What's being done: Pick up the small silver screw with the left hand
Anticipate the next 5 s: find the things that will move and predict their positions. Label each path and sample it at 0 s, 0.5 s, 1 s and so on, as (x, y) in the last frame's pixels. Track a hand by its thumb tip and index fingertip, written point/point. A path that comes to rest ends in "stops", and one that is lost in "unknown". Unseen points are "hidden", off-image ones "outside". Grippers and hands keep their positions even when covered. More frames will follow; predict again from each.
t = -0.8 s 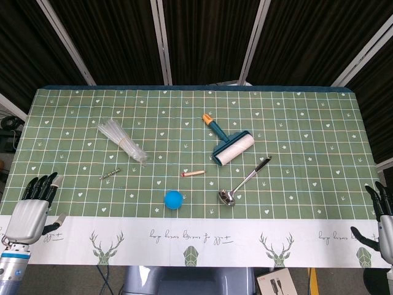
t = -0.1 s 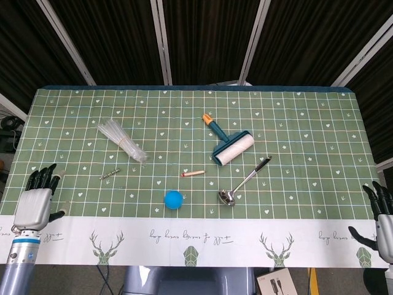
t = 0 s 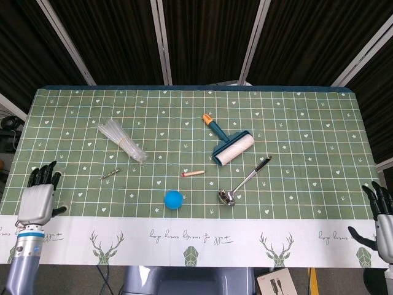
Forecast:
left hand: (67, 203)/(63, 169) (81, 191)/(74, 160) (92, 184)/(85, 156) (99, 185)/(93, 159) (101, 185)/(97, 160) (102, 183)/(99, 160) (104, 180)/(102, 165) (104, 180)/(103, 167) (104, 179)/(103, 168) (103, 181)/(101, 171) (103, 178)/(102, 171)

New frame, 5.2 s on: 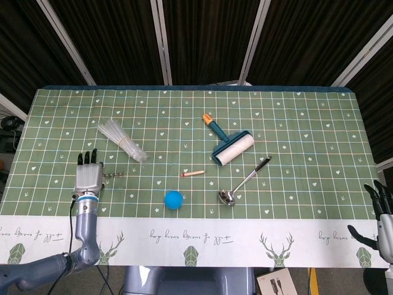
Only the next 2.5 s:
small silver screw: (112, 175) (107, 170) (110, 170) (118, 177) (120, 184) (115, 183)
left hand: (103, 178)/(103, 171) (101, 171)/(101, 165) (106, 170)/(109, 165) (114, 177)/(118, 172) (116, 184)/(120, 178) (112, 183)/(116, 178)

